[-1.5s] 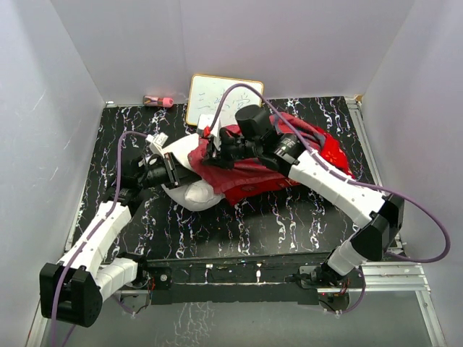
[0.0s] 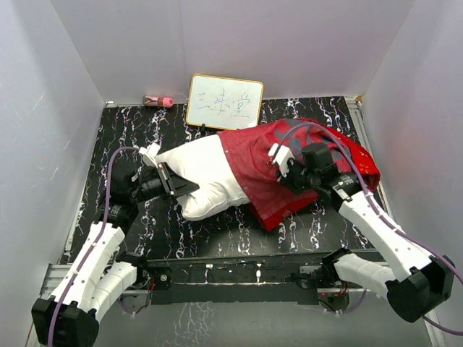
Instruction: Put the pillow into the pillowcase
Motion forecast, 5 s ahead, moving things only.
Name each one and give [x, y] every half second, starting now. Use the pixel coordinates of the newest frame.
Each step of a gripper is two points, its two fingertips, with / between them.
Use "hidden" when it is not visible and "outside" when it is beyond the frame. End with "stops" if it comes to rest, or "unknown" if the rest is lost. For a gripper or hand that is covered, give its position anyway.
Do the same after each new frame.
white pillow: [235, 172] [240, 174] [244, 176] [245, 179] [243, 183] stops
red patterned pillowcase: [295, 166] [304, 173] [312, 179] [310, 179] [304, 181] [304, 181] [303, 178] [303, 164] [292, 154] [280, 143] [272, 137]
robot's left gripper: [199, 187]/[199, 186] [201, 170]/[201, 170] [203, 187]/[204, 186] [177, 178]/[193, 178] [173, 166]/[193, 184] [228, 192]/[235, 220] [229, 199]/[229, 200] [247, 207]/[248, 208] [232, 184]/[233, 184] [212, 177]/[212, 176] [212, 176]/[212, 176]
robot's right gripper: [279, 183]/[280, 181] [244, 96]/[244, 95] [226, 149]/[233, 127] [266, 183]/[277, 154] [282, 180]/[296, 156] [297, 171]/[316, 152] [303, 183]/[313, 169] [296, 124]/[297, 123] [239, 138]/[247, 122] [267, 170]/[279, 141] [266, 184]/[280, 166]

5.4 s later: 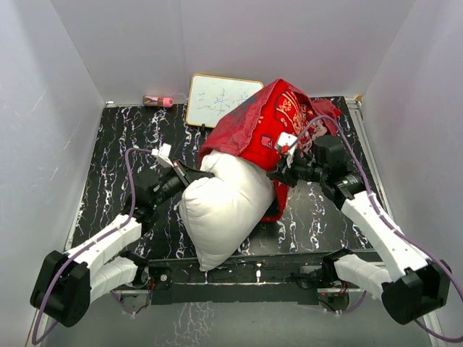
white pillow: [240, 184] [235, 188] [230, 188] [227, 187] [228, 183] [230, 181] [231, 182] [231, 180] [231, 179] [232, 177] [236, 171]
red patterned pillowcase: [271, 134] [287, 148] [292, 153] [292, 153] [282, 149] [279, 149] [282, 149] [282, 147] [281, 146] [281, 144] [283, 142]
robot's left gripper: [213, 175]/[214, 174] [222, 160]/[222, 160] [168, 155]/[188, 146] [155, 176]/[176, 166] [183, 189]/[192, 180] [191, 171]/[192, 170] [182, 185]/[190, 172] [171, 197]/[185, 186] [181, 207]/[196, 195] [198, 211]/[215, 202] [217, 190]/[219, 189]
robot's right gripper: [266, 173]/[266, 171] [218, 175]/[218, 173] [236, 157]/[237, 156] [234, 157]/[235, 155] [221, 159]/[222, 158] [194, 170]/[195, 165] [235, 179]/[239, 148] [251, 206]/[259, 182] [249, 197]/[254, 185] [244, 193]/[244, 192] [210, 172]/[210, 171]

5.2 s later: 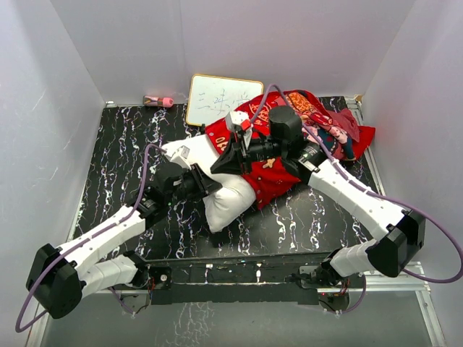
red patterned pillowcase: [285, 142] [284, 141] [283, 140] [283, 140] [282, 142] [283, 145] [282, 149] [285, 147] [286, 142] [286, 136] [281, 132]
robot's left gripper: [218, 186]/[221, 185] [175, 199]/[188, 190] [195, 204]/[216, 202] [205, 213]/[224, 210] [215, 203]/[217, 203] [220, 188]/[222, 188] [209, 203]/[210, 202] [216, 194]/[217, 193] [219, 189]/[220, 189] [228, 156]/[230, 156] [226, 175]/[227, 174]
robot's right gripper: [210, 170]/[210, 169] [241, 190]/[243, 166] [253, 197]/[261, 174] [250, 199]/[261, 181] [237, 180]/[238, 179] [199, 164]/[199, 162] [240, 182]/[248, 154] [251, 208]/[260, 192] [247, 191]/[251, 184] [240, 152]/[241, 150] [218, 148]/[219, 146]

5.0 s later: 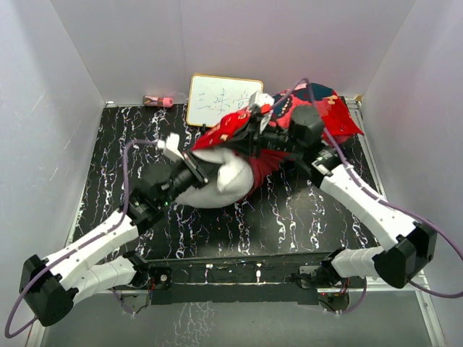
white pillow: [243, 157] [242, 171] [242, 173] [242, 170] [247, 165] [258, 177] [255, 173] [237, 166] [237, 166] [240, 162] [256, 160]
red patterned pillowcase: [285, 130] [278, 148] [278, 152] [279, 149] [284, 135] [290, 150] [284, 153] [269, 144] [268, 144] [270, 142] [283, 148]
robot's left gripper: [227, 166]/[228, 165] [209, 197]/[209, 196] [207, 198]/[207, 197] [210, 196]/[210, 195] [215, 181]/[215, 180] [229, 185]/[231, 183] [190, 197]/[202, 190] [191, 203]/[213, 201] [195, 213]/[211, 202] [215, 203]/[216, 202] [230, 195]/[236, 193]
robot's right gripper: [221, 142]/[221, 141] [217, 180]/[219, 154] [255, 202]/[257, 181] [246, 216]/[251, 198] [241, 176]/[242, 174] [217, 162]/[218, 160] [234, 172]/[240, 138] [254, 194]/[264, 172] [241, 201]/[251, 180] [230, 185]/[230, 184] [215, 196]/[215, 194]

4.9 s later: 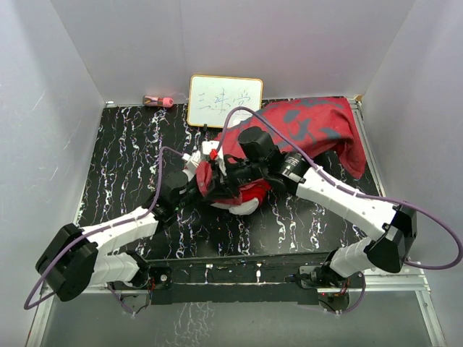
white pillow: [256, 158] [254, 169] [255, 172] [257, 169] [265, 145] [273, 128] [256, 117] [239, 110] [241, 111] stops
red patterned pillowcase: [284, 145] [280, 160] [281, 165] [284, 164] [291, 147] [294, 134] [279, 130] [265, 129] [266, 130] stops
robot's left gripper: [236, 190]/[237, 189] [200, 205]/[212, 203] [198, 215]/[218, 211] [226, 212]/[236, 205] [248, 173]/[248, 173] [265, 135]/[265, 135] [237, 110]/[251, 108] [148, 152]/[171, 145] [146, 129]/[174, 118] [159, 131]/[174, 118] [150, 127]/[164, 117]
robot's right gripper: [203, 198]/[203, 196] [238, 203]/[239, 180] [255, 200]/[260, 179] [259, 211]/[263, 189] [265, 210]/[265, 179] [261, 161]/[271, 131] [261, 92]/[263, 87] [263, 59]/[266, 55] [270, 60]/[273, 56] [271, 64]/[275, 60] [271, 65]/[274, 61]

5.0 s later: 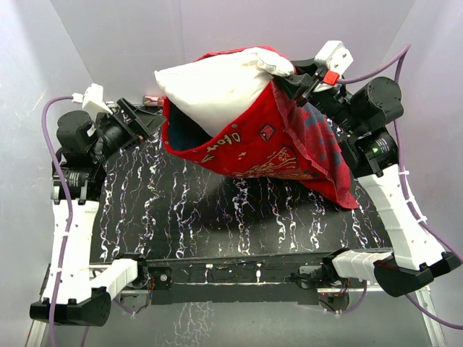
white pillow: [243, 113] [243, 113] [224, 101] [224, 108] [219, 120] [206, 130] [201, 132] [202, 129] [203, 128] [203, 128] [202, 133]
red patterned pillowcase: [268, 132] [268, 132] [238, 120] [233, 121] [230, 125] [223, 128] [220, 128] [219, 125] [220, 124] [220, 125] [217, 130]
robot's left gripper: [151, 126]/[164, 117] [176, 121]/[177, 120] [164, 54]/[164, 53] [157, 37]/[157, 37] [157, 28]/[157, 28] [161, 21]/[161, 21] [171, 22]/[171, 21] [178, 19]/[178, 18] [188, 20]/[188, 19] [193, 25]/[193, 24] [185, 28]/[185, 28]
robot's right gripper: [271, 65]/[274, 61] [270, 65]/[273, 61] [253, 70]/[272, 45] [258, 117]/[274, 83] [263, 153]/[267, 115] [256, 132]/[260, 100] [187, 190]/[188, 154] [178, 187]/[177, 152] [166, 180]/[163, 149] [161, 164]/[160, 161] [159, 127]/[159, 125]

